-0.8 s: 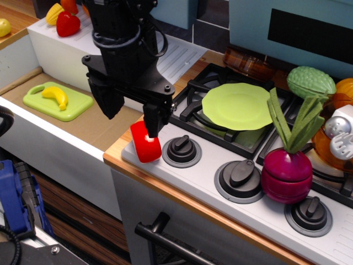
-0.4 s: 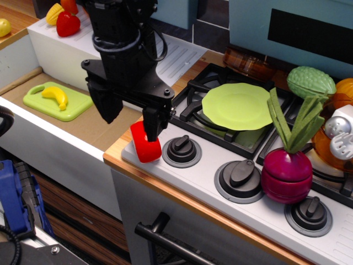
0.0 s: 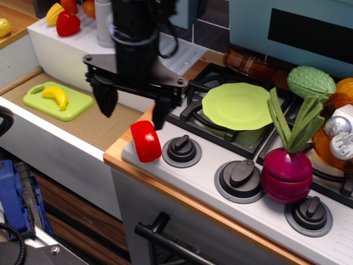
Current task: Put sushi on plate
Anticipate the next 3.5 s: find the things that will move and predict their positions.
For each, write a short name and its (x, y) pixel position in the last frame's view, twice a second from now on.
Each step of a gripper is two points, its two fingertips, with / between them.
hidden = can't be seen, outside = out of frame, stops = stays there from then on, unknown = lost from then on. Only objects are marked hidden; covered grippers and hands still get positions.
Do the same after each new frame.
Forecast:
red and white toy sushi: (146, 142) (146, 142) (146, 142) (146, 142) (148, 131) (156, 110) (209, 81) (240, 75)
black robot gripper: (108, 116)/(158, 130) (108, 124)/(156, 133) (111, 134)/(158, 138) (121, 145)/(166, 147) (129, 136)/(168, 141) (143, 114)/(173, 124) (199, 84)/(225, 96) (230, 77)/(255, 90)

